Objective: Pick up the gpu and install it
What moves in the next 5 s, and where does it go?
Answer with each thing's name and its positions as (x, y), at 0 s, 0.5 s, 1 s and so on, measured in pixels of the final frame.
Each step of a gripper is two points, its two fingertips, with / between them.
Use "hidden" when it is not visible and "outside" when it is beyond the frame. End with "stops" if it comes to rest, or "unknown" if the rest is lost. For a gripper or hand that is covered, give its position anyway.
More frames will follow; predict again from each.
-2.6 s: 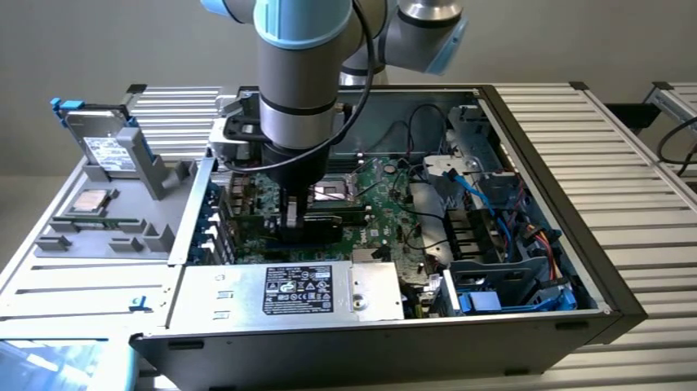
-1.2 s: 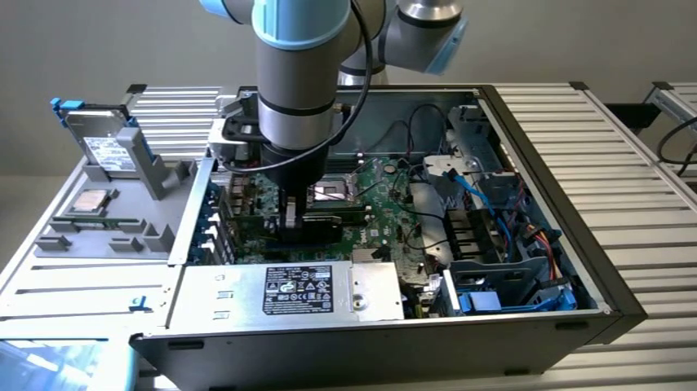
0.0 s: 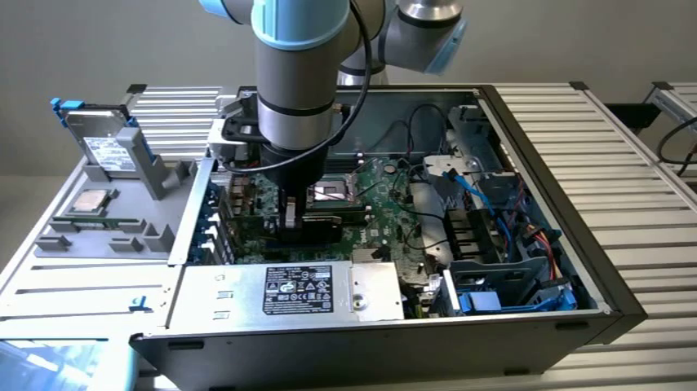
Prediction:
gripper: (294, 227)/(293, 238) (293, 227)/(293, 238) (294, 227)/(293, 238) (294, 223)/(293, 241) (293, 216)/(292, 235) (292, 205)/(290, 224) (291, 197)/(289, 216) (291, 197)/(289, 216) (291, 197)/(289, 216) (291, 197)/(289, 215) (290, 204)/(289, 209)

